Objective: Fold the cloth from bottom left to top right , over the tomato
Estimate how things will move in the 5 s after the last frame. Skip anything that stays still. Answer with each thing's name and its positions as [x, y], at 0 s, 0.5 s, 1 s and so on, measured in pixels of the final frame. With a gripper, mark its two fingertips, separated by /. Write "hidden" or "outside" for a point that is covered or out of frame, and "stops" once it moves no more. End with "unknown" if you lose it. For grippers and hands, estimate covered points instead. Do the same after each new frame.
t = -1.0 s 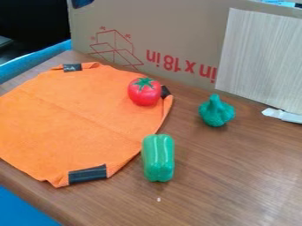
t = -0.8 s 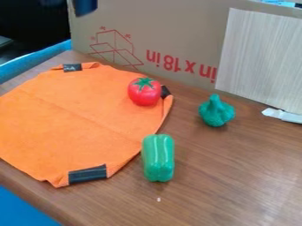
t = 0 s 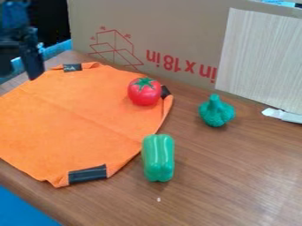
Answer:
orange cloth: [77, 120] [77, 120] [77, 120] [77, 120] [77, 120] [78, 120] [81, 120] [89, 119] [100, 118] [108, 112] [117, 108]
robot gripper: [0, 85]/[34, 79] [0, 94]/[19, 86] [0, 110]/[1, 104] [0, 119]/[0, 113] [0, 127]/[1, 121] [0, 125]/[0, 122] [10, 114]/[12, 113] [38, 92]/[43, 92] [80, 75]/[85, 75] [117, 70]/[122, 69] [133, 70]/[138, 69]

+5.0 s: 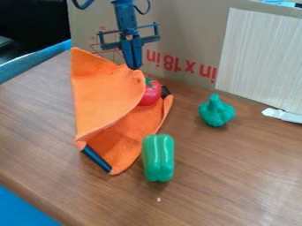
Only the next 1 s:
orange cloth: [117, 108] [122, 109] [128, 111]
robot gripper: [133, 70]/[138, 69] [141, 68]/[151, 66] [150, 67]/[164, 63]

